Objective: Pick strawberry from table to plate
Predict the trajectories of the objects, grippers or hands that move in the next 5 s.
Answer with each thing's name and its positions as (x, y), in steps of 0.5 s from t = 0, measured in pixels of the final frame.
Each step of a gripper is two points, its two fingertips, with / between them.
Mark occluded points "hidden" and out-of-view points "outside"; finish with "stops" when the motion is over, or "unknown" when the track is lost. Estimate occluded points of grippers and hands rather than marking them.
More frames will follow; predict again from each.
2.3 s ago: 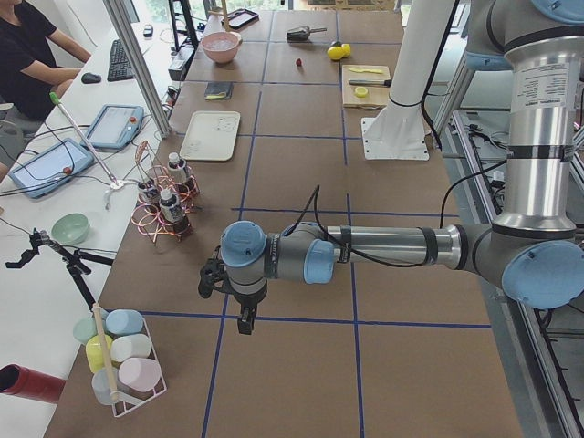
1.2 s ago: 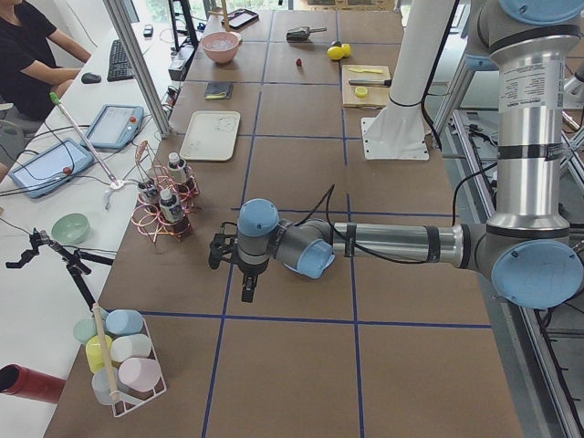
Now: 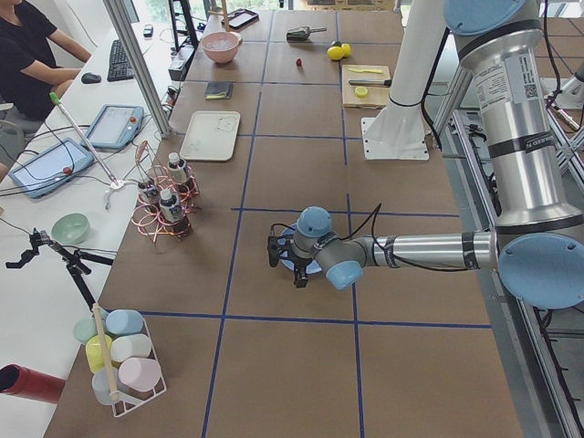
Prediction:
blue plate: (302, 249) (300, 247) (298, 245) (295, 240) (281, 210) (270, 178) (262, 144) (267, 133) (279, 133) (290, 133) (293, 133)
robot's left gripper: (296, 282)/(293, 257) (301, 283)/(299, 258) (302, 279)/(301, 267) (303, 270)/(303, 268) (297, 245)/(297, 243) (266, 201)/(266, 199) (268, 159)/(268, 157) (280, 138)/(280, 137) (294, 143)/(294, 142) (299, 146)/(298, 143) (287, 145)/(285, 127)
robot's right gripper: (281, 7)/(280, 2) (280, 9)/(280, 4) (280, 9)/(280, 4) (279, 9)/(280, 4) (279, 11)/(279, 6) (277, 23)/(278, 17) (283, 40)/(284, 32) (293, 51)/(293, 42) (296, 56)/(296, 47) stops

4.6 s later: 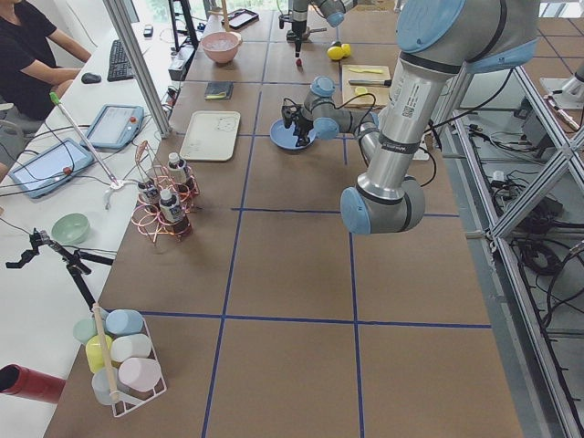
red strawberry: (298, 62) hidden hidden hidden hidden hidden hidden hidden (291, 58) (292, 82) (289, 104)
robot's left gripper: (298, 147)/(297, 139) (284, 144)/(282, 125) (276, 143)/(275, 124) (275, 143)/(273, 123) (275, 142)/(273, 123) (274, 142)/(273, 123) (274, 142)/(272, 122) (267, 143)/(265, 122) (241, 160)/(244, 141) (220, 195)/(229, 176) (216, 241)/(229, 220)
robot's right gripper: (296, 57)/(296, 47) (297, 59)/(297, 50) (296, 65)/(295, 56) (295, 66)/(295, 57) (297, 66)/(296, 57) (298, 66)/(298, 58) (298, 65)/(297, 60) (296, 61)/(296, 58) (290, 60)/(289, 57) (291, 82)/(291, 79) (289, 109)/(289, 105)

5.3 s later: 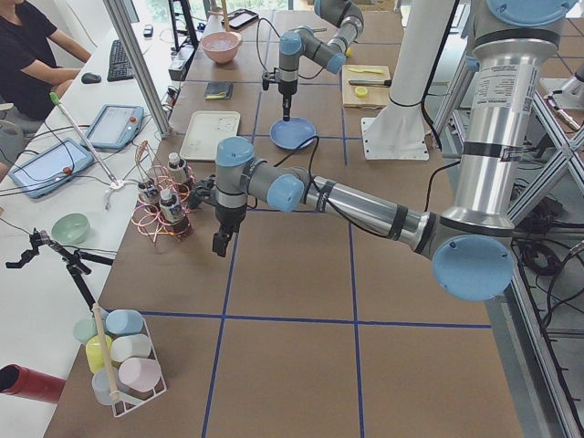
red strawberry: (287, 119) (288, 127) (289, 132) stops
robot's left gripper: (223, 257)/(237, 235) (228, 264)/(241, 240) (227, 263)/(240, 240) (225, 261)/(239, 238) (225, 262)/(239, 238) (228, 264)/(241, 239) (233, 274)/(241, 245) (232, 275)/(240, 246) (233, 281)/(243, 251) (242, 302)/(252, 271) (252, 315)/(261, 283)
robot's right gripper: (284, 122)/(284, 118) (285, 132)/(285, 128) (290, 134)/(290, 129) (291, 135)/(291, 128) (288, 126)/(289, 113) (277, 81)/(278, 69) (268, 42)/(267, 32) (277, 13)/(274, 4) (284, 4)/outside (290, 5)/outside (293, 5)/(291, 0)

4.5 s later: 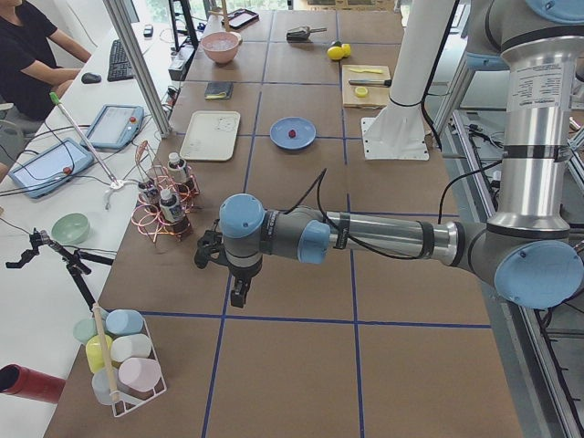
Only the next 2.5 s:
robot's left gripper: (241, 301)/(252, 270) (252, 314)/(260, 283) stops

